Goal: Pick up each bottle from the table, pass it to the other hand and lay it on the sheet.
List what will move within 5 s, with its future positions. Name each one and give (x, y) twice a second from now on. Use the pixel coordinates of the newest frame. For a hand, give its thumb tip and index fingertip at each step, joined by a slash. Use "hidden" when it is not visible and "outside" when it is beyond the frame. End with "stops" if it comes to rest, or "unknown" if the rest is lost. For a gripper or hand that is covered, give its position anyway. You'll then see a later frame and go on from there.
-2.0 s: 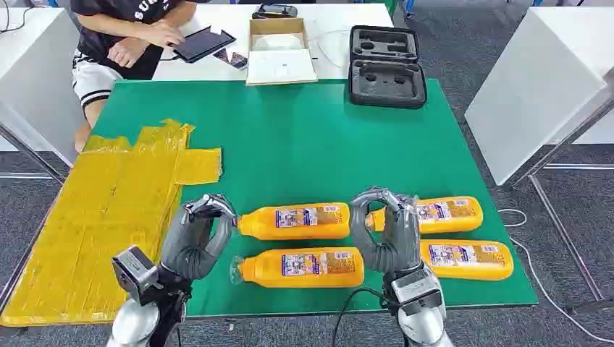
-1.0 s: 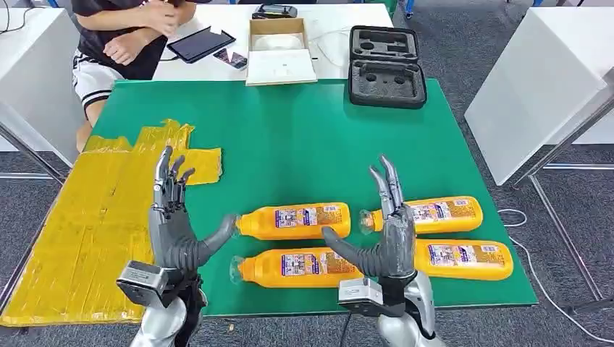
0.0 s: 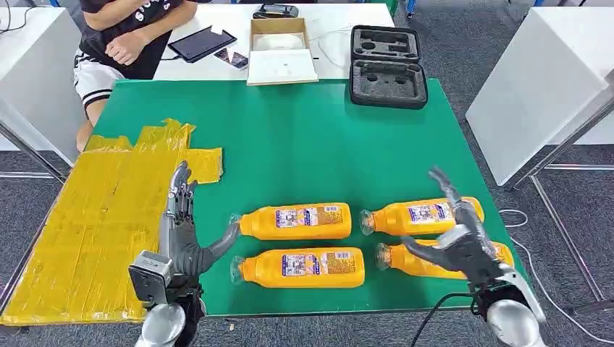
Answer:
left robot hand: (237, 224)/(195, 182) (239, 229)/(199, 189) (239, 228)/(200, 192) (237, 225)/(198, 192) (235, 221)/(195, 191) (233, 220)/(194, 190) (233, 220)/(194, 190) (233, 220)/(194, 190) (233, 220)/(194, 190) (237, 220)/(201, 193) (239, 221)/(204, 196)
right robot hand: (404, 240)/(431, 173) (424, 246)/(452, 189) (431, 252)/(451, 201) (439, 265)/(449, 212) (447, 275)/(451, 220) (457, 276)/(462, 222) (459, 277)/(464, 223) (459, 277)/(464, 223) (459, 277)/(464, 223) (460, 281)/(470, 237) (460, 281)/(468, 236)
human hand on the left: outside outside (181, 37)/(186, 43) (178, 32)/(183, 40) (174, 14)/(179, 23) outside outside outside outside outside (203, 44)/(205, 52)
human hand on the right: (110, 44)/(106, 53) (111, 45)/(107, 53) (112, 47)/(109, 57) (113, 48)/(109, 57) (112, 46)/(108, 56) (111, 46)/(108, 56) (113, 47)/(110, 57) (119, 52)/(119, 65) (119, 52)/(119, 65) (119, 53)/(119, 65) (112, 52)/(110, 58)

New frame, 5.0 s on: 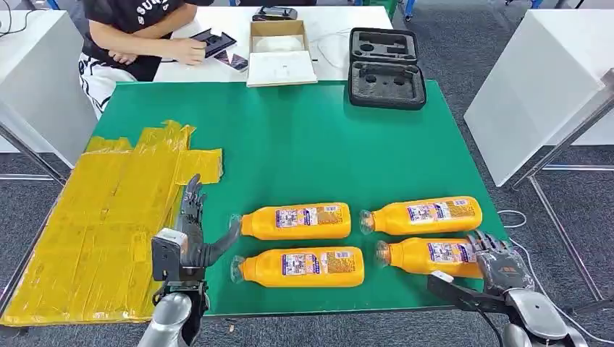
orange juice bottle: (446, 258) (444, 261) (444, 262) (422, 263) (398, 243) (403, 221) (413, 192) (352, 165) (326, 166) (298, 175) (280, 179)
orange juice bottle: (299, 268) (299, 268) (299, 268) (286, 268) (276, 269) stops
left robot hand: (239, 221)/(204, 196) (239, 221)/(206, 196) (239, 221)/(206, 196) (239, 223)/(206, 197) (238, 223)/(204, 198) (241, 229)/(206, 200) (259, 224)/(227, 186) (289, 202)/(272, 149) (295, 203)/(283, 144) (297, 209)/(285, 139) (298, 209)/(280, 137)
right robot hand: (460, 281)/(468, 236) (459, 282)/(466, 241) (458, 284)/(465, 245) (437, 285)/(439, 243) (420, 268)/(419, 221) (419, 252)/(433, 204) (399, 220)/(438, 190) (332, 197)/(376, 175) (314, 201)/(353, 172) (297, 215)/(321, 172) (283, 220)/(299, 166)
human hand on the left: (203, 44)/(205, 52) (213, 52)/(221, 56) (213, 53)/(222, 57) (211, 57)/(219, 61) (212, 56)/(220, 61) (213, 56)/(221, 61) (212, 56)/(219, 61) (214, 55)/(222, 61) (216, 54)/(226, 58) stops

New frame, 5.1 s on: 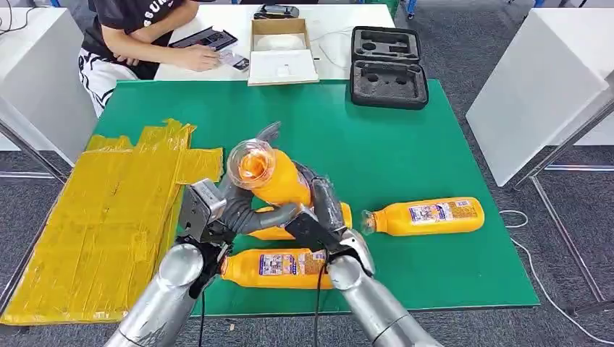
orange juice bottle: (277, 178) (262, 179) (255, 177) (251, 178) (246, 178) (235, 179) (176, 175) (125, 172) (131, 185) (140, 203) (137, 217)
left robot hand: (298, 208)/(278, 137) (286, 199)/(265, 143) (281, 196)/(270, 146) (278, 194)/(267, 151) (273, 194)/(262, 155) (261, 193)/(248, 155) (206, 195)/(194, 150) (161, 194)/(155, 145) (164, 202)/(165, 161) (171, 217)/(171, 181) (171, 228)/(166, 192)
right robot hand: (280, 220)/(296, 164) (264, 222)/(282, 156) (257, 221)/(273, 157) (253, 222)/(269, 159) (248, 225)/(265, 158) (275, 233)/(290, 161) (320, 233)/(341, 164) (352, 226)/(378, 167) (361, 225)/(386, 170) (357, 228)/(381, 172) (351, 230)/(375, 173)

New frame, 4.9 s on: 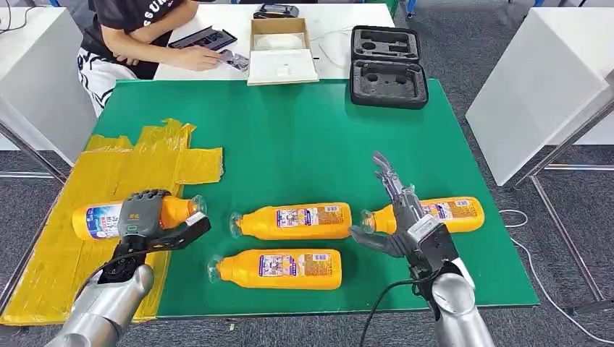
orange juice bottle: (137, 217) (137, 217) (143, 212) (145, 211) (148, 211) (150, 211) (150, 211) (150, 211) (150, 211) (153, 190) (178, 120)
left robot hand: (171, 228)/(166, 193) (171, 228)/(166, 192) (182, 217)/(167, 172) (189, 211)/(166, 171) (196, 206)/(165, 171) (202, 201)/(164, 169) (205, 198)/(166, 160) (209, 191)/(169, 154) (214, 188)/(176, 151) (217, 191)/(180, 153) (220, 194)/(181, 156)
right robot hand: (351, 230)/(375, 173) (350, 229)/(374, 173) (350, 227)/(376, 173) (368, 223)/(383, 168) (386, 219)/(390, 163) (407, 216)/(404, 160) (434, 217)/(438, 171) (453, 217)/(459, 177) (459, 218)/(468, 184) (444, 226)/(451, 193) (436, 231)/(436, 197)
human hand on the left: (214, 53)/(223, 57) (214, 53)/(223, 57) (214, 53)/(223, 57) (213, 52)/(222, 56) (212, 51)/(221, 56) (211, 51)/(220, 56) (207, 57)/(216, 62) (183, 85)/(193, 93) (157, 140)/(158, 152) (140, 175)/(148, 183) (182, 106)/(180, 131)

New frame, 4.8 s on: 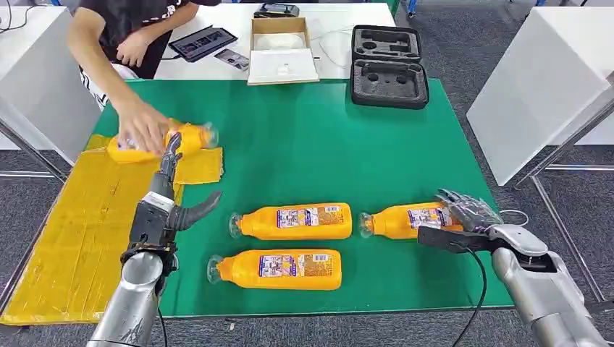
orange juice bottle: (160, 143) (205, 85) (224, 61) stops
orange juice bottle: (422, 220) (421, 217) (421, 215) (421, 183) (430, 144) (418, 137) (349, 147) (286, 165) (266, 175) (254, 175) (246, 173)
left robot hand: (219, 194)/(180, 155) (221, 194)/(182, 156) (223, 195)/(184, 157) (224, 197)/(186, 159) (241, 197)/(208, 154) (257, 200)/(227, 151) (265, 199)/(239, 148) stops
right robot hand: (436, 231)/(436, 196) (436, 230)/(436, 198) (435, 231)/(436, 199) (436, 206)/(445, 171) (429, 178)/(461, 141) (410, 175)/(451, 136) (349, 187)/(378, 145) (295, 206)/(314, 160) (277, 216)/(294, 170) (267, 216)/(283, 171) (260, 217)/(275, 171)
human hand on the left: (171, 127)/(162, 153) (198, 75)/(207, 99) (201, 50)/(210, 65) (189, 53)/(195, 62) (187, 59)/(193, 66) stops

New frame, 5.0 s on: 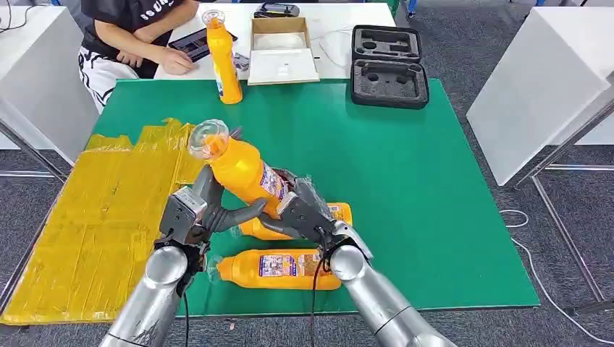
orange juice bottle: (246, 173) (234, 169) (231, 170) (227, 174) (193, 164) (166, 163) (120, 177) (129, 206) (137, 210) (141, 213) (140, 214)
left robot hand: (265, 201)/(241, 144) (252, 188)/(237, 137) (249, 186)/(242, 145) (246, 186)/(244, 153) (217, 176)/(185, 137) (196, 180)/(168, 130) (161, 184)/(148, 139) (161, 217)/(161, 178) (172, 221)/(166, 177) (178, 225)/(171, 180) (186, 205)/(176, 163)
right robot hand: (260, 217)/(275, 171) (247, 213)/(262, 167) (245, 215)/(260, 168) (244, 220)/(256, 166) (261, 220)/(272, 156) (283, 216)/(289, 154) (305, 210)/(311, 140) (311, 210)/(316, 139) (308, 211)/(312, 142) (305, 212)/(309, 142) (298, 215)/(309, 147)
human hand on the left: (187, 59)/(193, 67) (188, 59)/(194, 67) (198, 52)/(205, 62) (206, 46)/(214, 57) stops

